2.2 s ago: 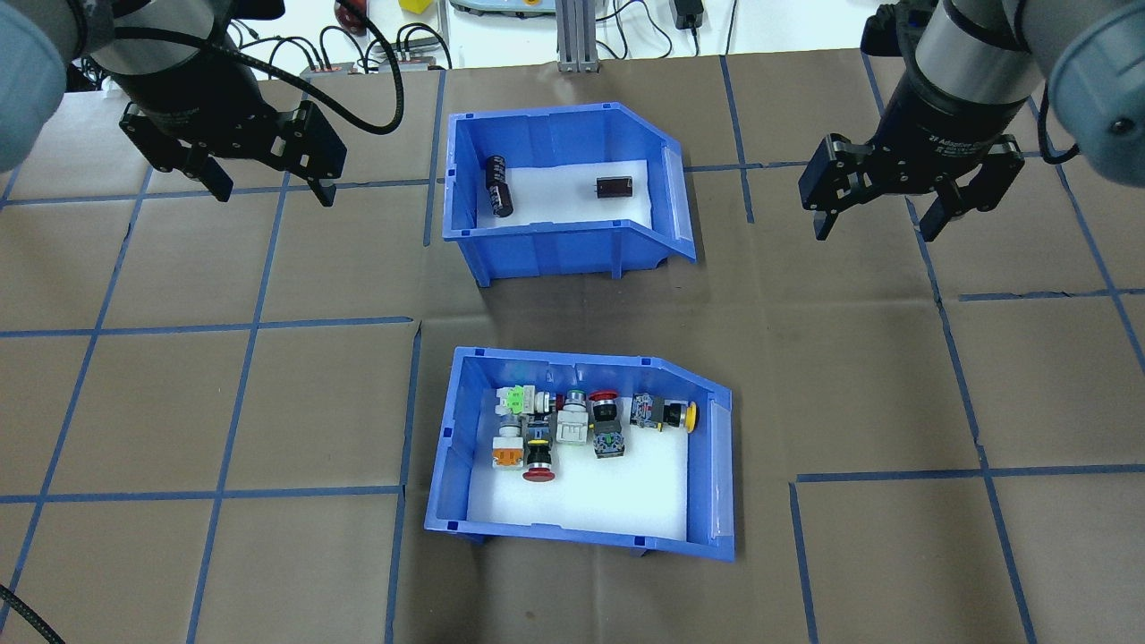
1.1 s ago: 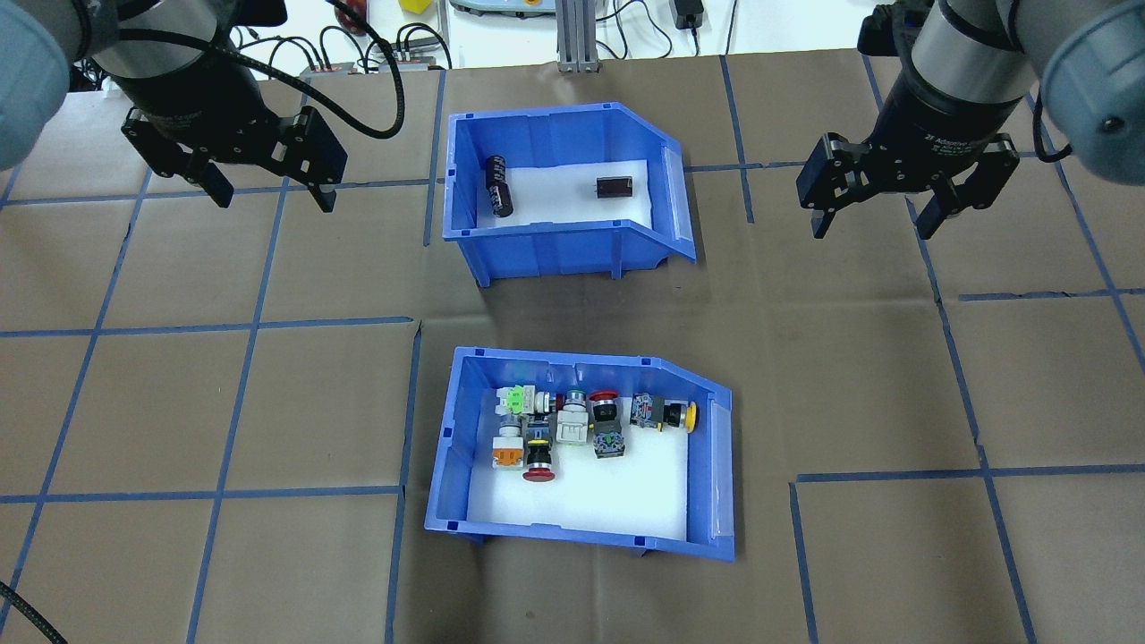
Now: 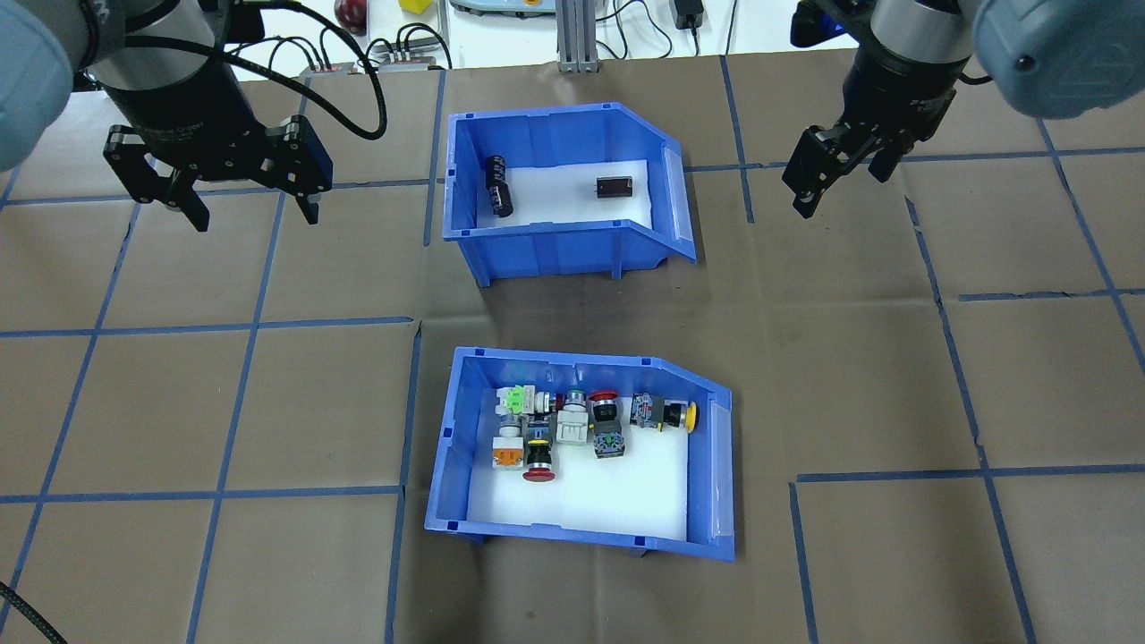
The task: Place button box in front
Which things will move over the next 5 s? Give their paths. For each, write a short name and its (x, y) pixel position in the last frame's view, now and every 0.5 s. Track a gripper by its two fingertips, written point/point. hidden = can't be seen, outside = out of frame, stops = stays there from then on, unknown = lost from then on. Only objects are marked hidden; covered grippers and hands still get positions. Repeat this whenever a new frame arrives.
blue bin with push buttons: (581, 451) (581, 451) (581, 451) (581, 451) (581, 451) (581, 451) (581, 451) (581, 451) (581, 451) (578, 454) (554, 380)
blue bin with black capacitors: (567, 191) (567, 191) (567, 191) (567, 191) (567, 191) (567, 191) (567, 189) (611, 149) (677, 97) (787, 92) (872, 144)
left gripper: (202, 229)/(313, 222) (245, 276)/(348, 236) (313, 417)/(379, 334) (392, 554)/(412, 448) (465, 584)/(480, 481) (512, 575)/(525, 473) (520, 576)/(533, 475) (526, 570)/(536, 487) (535, 562)/(542, 504) (556, 558)/(559, 528) (525, 475)/(529, 444)
right gripper: (803, 215)/(878, 179) (779, 198)/(818, 143) (684, 200)/(695, 137) (576, 231)/(573, 161) (538, 256)/(531, 185) (540, 265)/(533, 195) (544, 251)/(538, 205) (591, 207)/(587, 170) (659, 156)/(655, 121) (766, 150)/(767, 116) (861, 198)/(862, 164)

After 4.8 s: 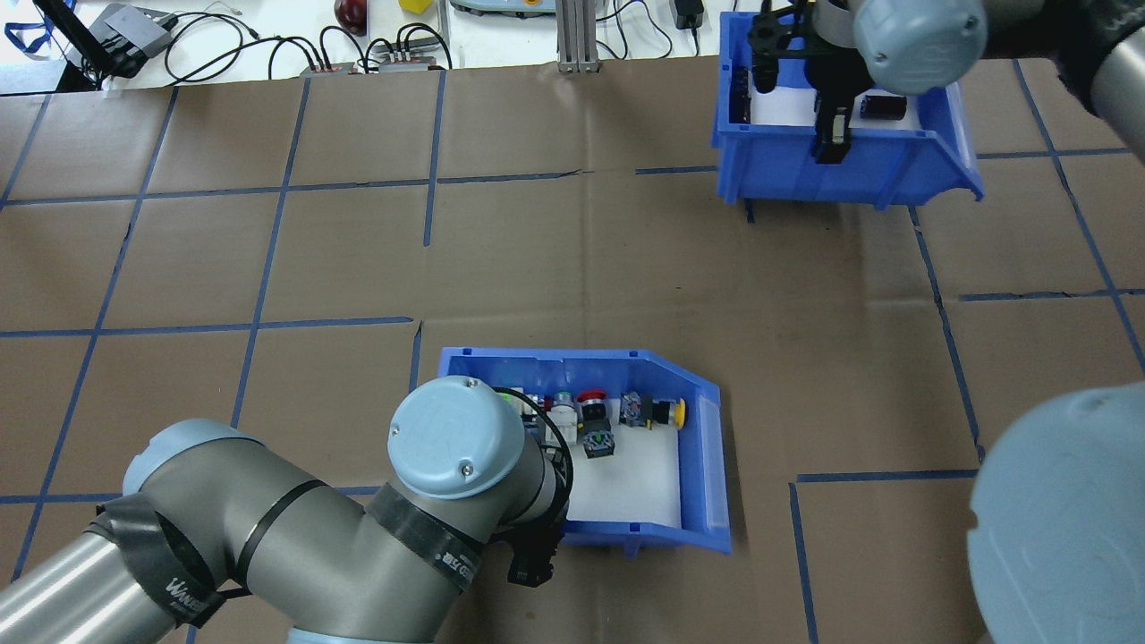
blue bin with push buttons: (571, 449) (531, 287) (562, 179) (581, 156) (584, 169) (579, 184) stops
blue bin with black capacitors: (844, 109) (910, 191) (915, 210) (923, 215) (921, 224) (919, 229) (914, 250) (909, 288) (875, 337) (849, 347) (686, 379)
left gripper: (546, 551)/(549, 517) (498, 373)/(502, 345) (535, 242)/(537, 216) (561, 211)/(561, 188) (563, 221)/(564, 196) (557, 224)/(562, 191) (523, 229)/(542, 165) (376, 230)/(447, 176) (243, 250)/(350, 231) (215, 264)/(321, 257) (183, 289)/(284, 294)
right gripper: (825, 161)/(827, 127) (910, 248)/(908, 214) (927, 269)/(926, 238) (936, 275)/(934, 245) (932, 283)/(930, 253) (930, 288)/(928, 258) (927, 311)/(925, 280) (920, 361)/(918, 330) (867, 423)/(865, 389) (833, 440)/(831, 404) (684, 475)/(682, 442)

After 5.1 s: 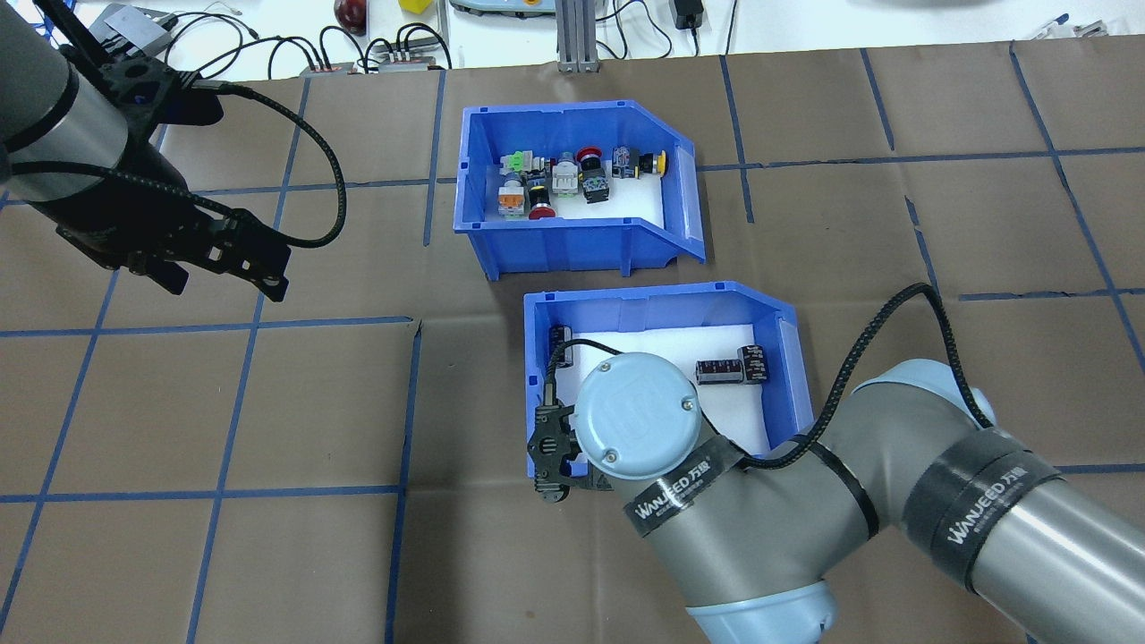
left gripper: (179, 292)/(279, 299) (199, 283)/(299, 294) (222, 284)/(320, 298) (222, 279)/(320, 293) (228, 261)/(325, 276) (225, 262)/(323, 276) (213, 266)/(315, 278) (201, 272)/(306, 283) stops
right gripper: (666, 479)/(664, 447) (659, 488)/(657, 455) (657, 494)/(655, 460) (657, 499)/(655, 447) (668, 464)/(665, 376) (763, 371)/(784, 294) (808, 296)/(877, 250) (825, 268)/(928, 253) (828, 268)/(937, 270) stops

